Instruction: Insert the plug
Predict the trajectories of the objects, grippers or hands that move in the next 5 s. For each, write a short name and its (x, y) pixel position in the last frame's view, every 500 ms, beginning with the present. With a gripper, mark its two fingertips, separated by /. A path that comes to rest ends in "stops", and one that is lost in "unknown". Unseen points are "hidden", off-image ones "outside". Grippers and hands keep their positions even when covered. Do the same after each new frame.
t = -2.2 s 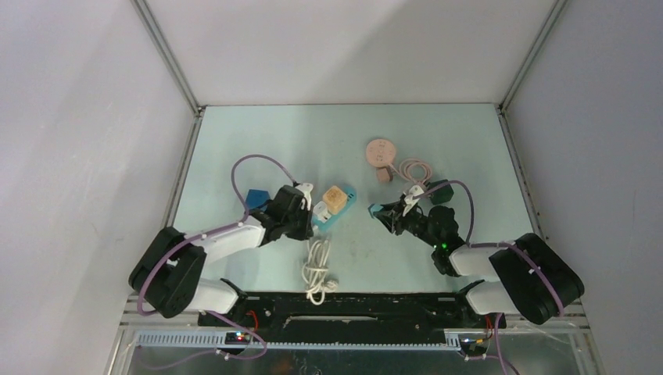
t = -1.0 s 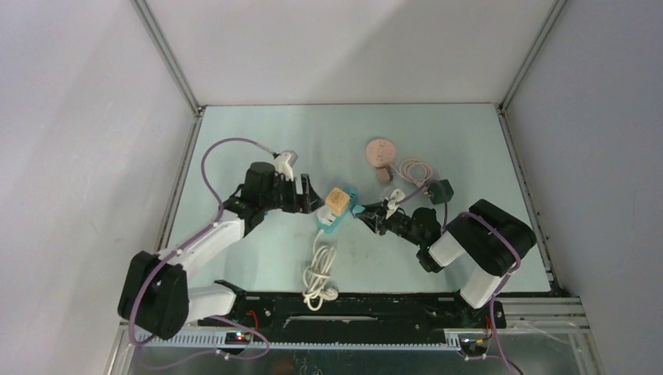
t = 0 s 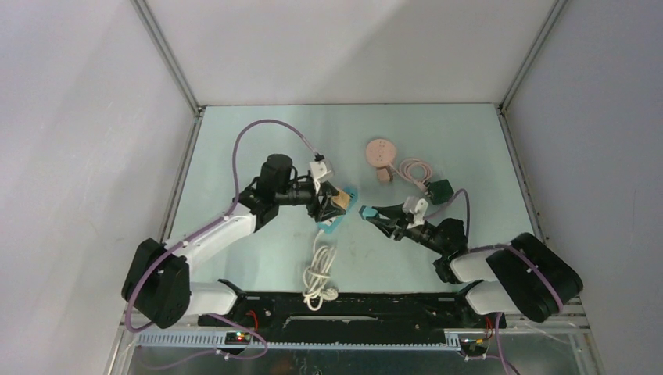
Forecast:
small teal plug: (368, 212) (370, 219) (371, 220) (371, 221) (369, 221) (358, 222) (355, 224) (356, 224) (356, 223) (359, 213) (364, 202)
robot's left gripper: (340, 194)/(346, 211) (351, 206)/(353, 222) (368, 209)/(367, 226) (368, 218)/(367, 227) (366, 216)/(366, 225) (352, 217)/(352, 226) (349, 220)/(349, 228) (349, 220)/(349, 229) (350, 220)/(350, 229) (338, 173)/(352, 202) (293, 155)/(320, 163)
robot's right gripper: (367, 214)/(371, 207) (369, 220)/(372, 213) (369, 223)/(371, 216) (369, 223)/(372, 216) (367, 230)/(376, 206) (366, 220)/(375, 198) (359, 234)/(362, 218) (355, 231)/(356, 222) (355, 226)/(355, 222) (357, 216)/(360, 209) (364, 203)/(368, 198)

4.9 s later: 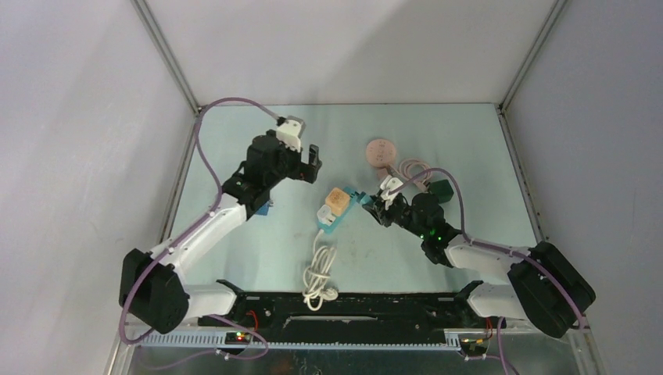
small teal plug: (365, 200) (363, 209) (360, 213) (357, 213) (356, 212) (354, 211) (351, 210) (349, 209) stops
robot's left gripper: (294, 153)/(321, 163) (312, 177)/(334, 183) (323, 180)/(339, 185) (326, 190)/(335, 193) (327, 191)/(334, 193) (327, 190)/(334, 192) (322, 190)/(338, 194) (322, 190)/(335, 192) (329, 186)/(331, 186) stops
robot's right gripper: (364, 203)/(368, 198) (363, 213)/(367, 208) (359, 217)/(363, 212) (356, 215)/(360, 210) (354, 215)/(358, 210) (353, 213)/(357, 208) (350, 213)/(354, 208) (349, 213)/(353, 208) (348, 212)/(351, 207) stops

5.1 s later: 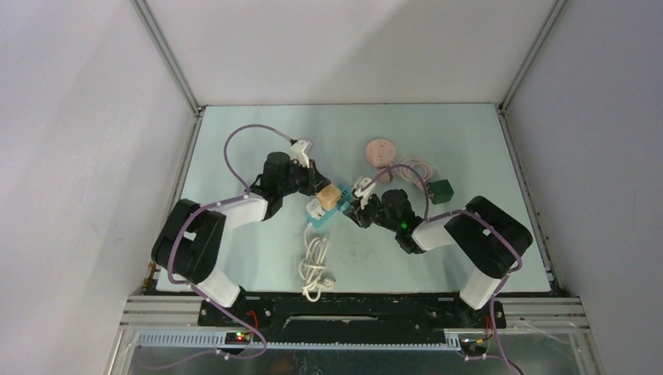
small teal plug: (345, 206) (343, 204) (342, 203) (340, 202) (336, 201) (336, 203) (338, 210) (340, 218) stops
robot's left gripper: (328, 183)/(330, 184) (326, 181)/(327, 181) (325, 180)/(326, 180) (323, 180)/(325, 180) (321, 178)/(322, 179) (317, 177)/(319, 177) (321, 181)/(322, 181) (318, 193)/(330, 195) (286, 171)/(314, 174) (277, 174)/(305, 176) (281, 177)/(308, 180)
robot's right gripper: (344, 209)/(348, 204) (341, 206)/(345, 202) (338, 204)/(343, 200) (336, 204)/(340, 199) (332, 202)/(336, 198) (328, 200)/(332, 196) (320, 204)/(330, 191) (322, 203)/(340, 182) (387, 164)/(416, 160) (391, 142)/(416, 147) (380, 139)/(397, 144)

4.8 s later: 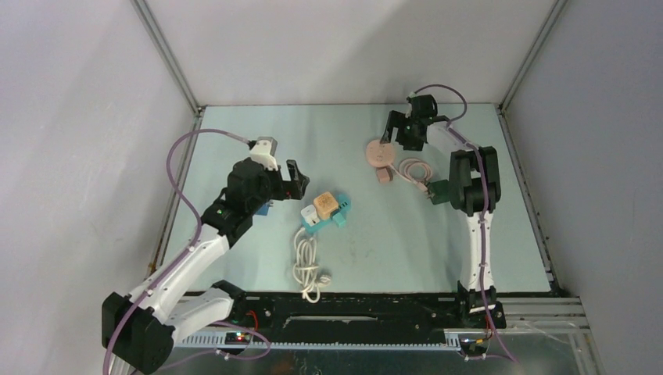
round pink power socket: (380, 152) (374, 161) (367, 172) (362, 184) (362, 187) hidden hidden hidden hidden hidden hidden
small pink plug: (383, 175) (380, 181) (377, 190) (376, 201) (373, 209) (372, 215) (374, 216) hidden hidden hidden hidden
coiled pink cord: (414, 172) (412, 175) (408, 180) (405, 185) stops
robot's left gripper: (280, 176)/(307, 178) (283, 178)/(309, 180) (284, 179)/(310, 181) (289, 183)/(315, 186) (310, 189)/(334, 195) (340, 188)/(361, 205) (374, 202)/(383, 223) (373, 212)/(377, 223) (365, 209)/(371, 221) (371, 211)/(377, 223) (370, 213)/(375, 225)
robot's right gripper: (382, 142)/(403, 147) (377, 153)/(390, 157) (371, 180)/(384, 183) (367, 188)/(385, 192) (371, 197)/(379, 198) (384, 204)/(399, 205) (410, 208)/(425, 213) (411, 208)/(425, 214) (400, 207)/(414, 212) (377, 210)/(386, 213) (370, 219)/(371, 220)

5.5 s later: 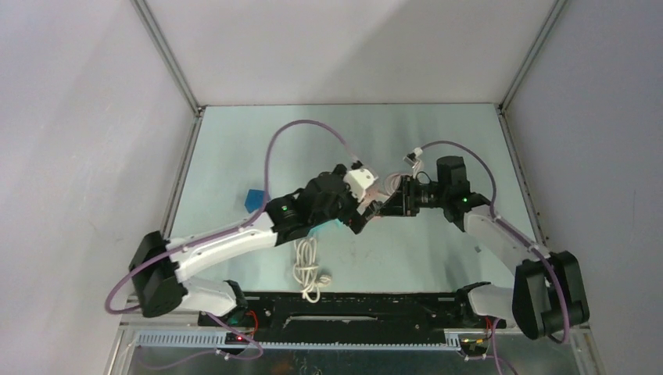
round pink power socket: (362, 187) (362, 187) (362, 187) (362, 187) (362, 187) (362, 187) (362, 187) (362, 187) (362, 187) (362, 187) (368, 199)
small pink plug: (377, 209) (383, 204) (381, 195) (379, 194) (379, 194) (378, 194) (376, 190) (357, 176) (339, 175) stops
coiled pink cord: (404, 186) (404, 186) (404, 186) (404, 186) (404, 186) (404, 186) (404, 186) (404, 186) (404, 187) (404, 191) (408, 208)
robot's left gripper: (352, 189)/(373, 213) (346, 195)/(362, 196) (372, 193)/(371, 195) (375, 200)/(376, 202) (379, 200)/(381, 204) (376, 195)/(377, 200) (376, 194)/(377, 197) (350, 173)/(354, 175) (326, 175)/(332, 177) stops
robot's right gripper: (376, 212)/(378, 212) (388, 205)/(390, 203) (385, 196)/(387, 194) (384, 195)/(385, 193) (382, 198)/(382, 195) (380, 199)/(381, 196) (380, 198)/(380, 195) (387, 192)/(399, 191) (372, 184)/(388, 184) (375, 197)/(388, 196) (389, 220)/(397, 219)

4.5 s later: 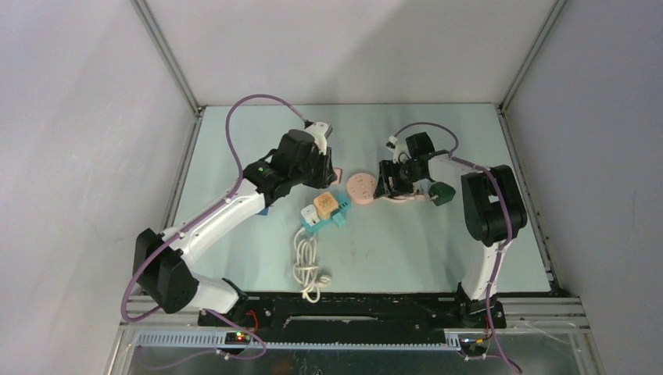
round pink power socket: (362, 187) (368, 199) (371, 204) (370, 208) (371, 216) (374, 225) (377, 232) stops
small pink plug: (336, 175) (334, 173) (328, 169) (322, 175) (333, 185) (353, 191) (371, 197) hidden hidden hidden hidden
coiled pink cord: (404, 191) (408, 208) (410, 215) (410, 215) (412, 218) (415, 222) stops
robot's left gripper: (329, 175)/(334, 176) (328, 174)/(333, 175) (320, 164)/(326, 167) (318, 176)/(323, 180) (315, 178)/(320, 182) (331, 187)/(335, 191) (369, 196)/(372, 201) (369, 207)/(373, 211) (352, 202)/(356, 206) (349, 204)/(353, 208) (355, 211)/(359, 215)
robot's right gripper: (375, 197)/(388, 196) (389, 220)/(397, 219) (384, 202)/(403, 201) (358, 188)/(373, 185) (358, 218)/(368, 214) (377, 204)/(393, 198) (404, 212)/(423, 211) (397, 218)/(412, 221) (380, 222)/(392, 225) (377, 223)/(388, 225) (395, 207)/(408, 209)

